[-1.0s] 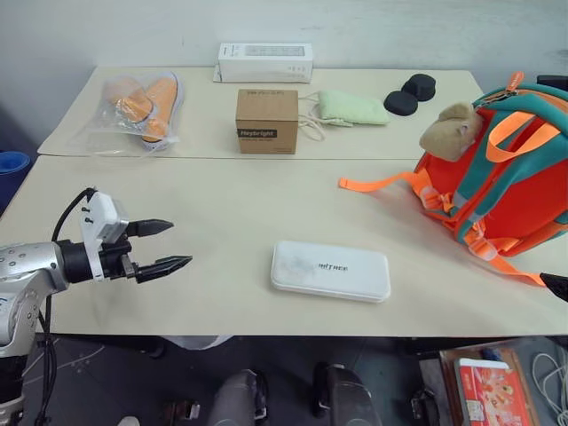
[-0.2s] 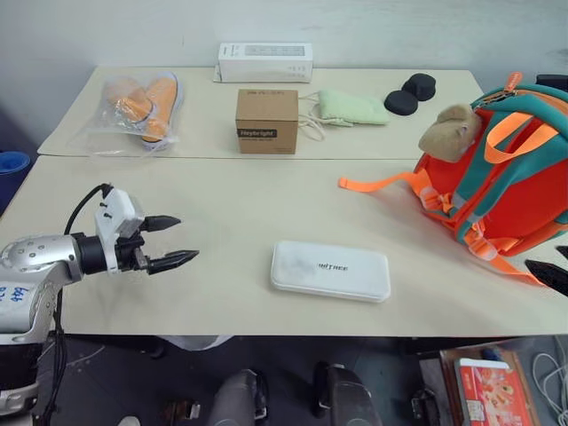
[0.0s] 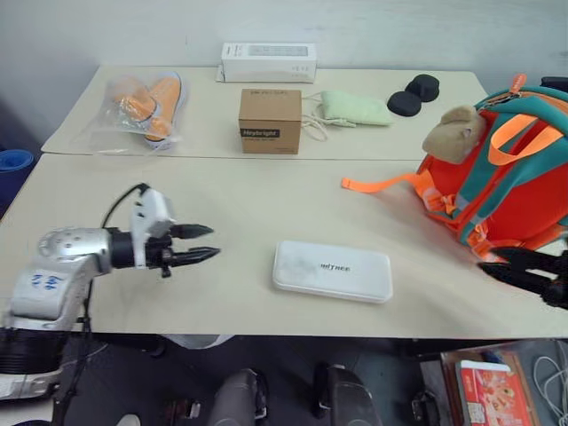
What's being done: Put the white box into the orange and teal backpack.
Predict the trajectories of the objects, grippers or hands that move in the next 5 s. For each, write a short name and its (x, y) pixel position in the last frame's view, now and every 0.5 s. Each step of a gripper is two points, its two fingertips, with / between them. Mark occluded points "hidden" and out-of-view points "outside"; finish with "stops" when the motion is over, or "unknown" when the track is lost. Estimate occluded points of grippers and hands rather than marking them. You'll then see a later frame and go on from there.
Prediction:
white INITREE box: (331, 271) (333, 271) (341, 271) (341, 271) (336, 270) (330, 258) (318, 234) (275, 173) (272, 159) (232, 124) (273, 118)
orange and teal backpack: (506, 171) (506, 171) (506, 171) (506, 171) (506, 171) (506, 171) (506, 171) (506, 170) (504, 163) (475, 166) (428, 195)
tan plush hamster keychain: (451, 133) (451, 133) (451, 133) (451, 133) (451, 133) (451, 133) (451, 133) (451, 131) (449, 122) (396, 132) (347, 191)
left gripper: (214, 231)/(221, 250) (262, 249)/(263, 254) (280, 262)/(280, 266) (248, 258)/(256, 269) (296, 263)/(289, 266) (318, 254)/(309, 258) (297, 230)/(289, 236) (254, 176)/(247, 184) (253, 162)/(247, 170) (216, 130)/(211, 139) (244, 129)/(239, 133)
right gripper: (477, 264)/(490, 250) (417, 271)/(419, 268) (395, 263)/(396, 259) (398, 270)/(399, 266) (391, 276)/(392, 272) (386, 275)/(387, 271) (408, 273)/(417, 269) (475, 225)/(509, 218) (424, 169)/(431, 166) (382, 192)/(390, 190) (395, 264)/(400, 257)

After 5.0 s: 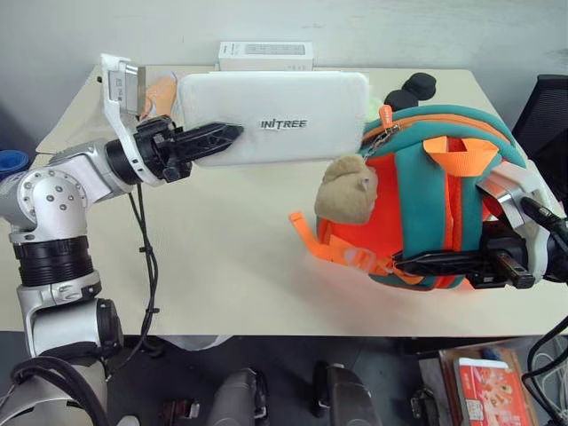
white INITREE box: (273, 118) (292, 133) (299, 145) (293, 119) (322, 126) (326, 146) (380, 179) hidden hidden hidden hidden
orange and teal backpack: (428, 195) (432, 201) (435, 207) (438, 207) (444, 203) (444, 207) (446, 204) (431, 207) (438, 207) (433, 201) (427, 195)
tan plush hamster keychain: (347, 191) (358, 198) (370, 203) (370, 199) (376, 193) (376, 199) (359, 197) (340, 198) (349, 185) (321, 188) (293, 191)
left gripper: (244, 129)/(239, 133) (261, 141)/(258, 148) (269, 147)/(270, 163) (262, 128)/(264, 139) (287, 133)/(289, 145) (292, 147)/(294, 162) (350, 178)/(346, 193) (382, 170)/(370, 188) (321, 106)/(323, 157) (309, 139)/(309, 179) (298, 173)/(296, 200)
right gripper: (395, 264)/(400, 257) (401, 272)/(406, 264) (407, 280)/(412, 271) (414, 280)/(418, 271) (414, 272)/(419, 263) (407, 272)/(412, 264) (394, 272)/(399, 264) (377, 276)/(382, 268) (377, 271)/(382, 264) (382, 264)/(387, 258) (387, 258)/(392, 252)

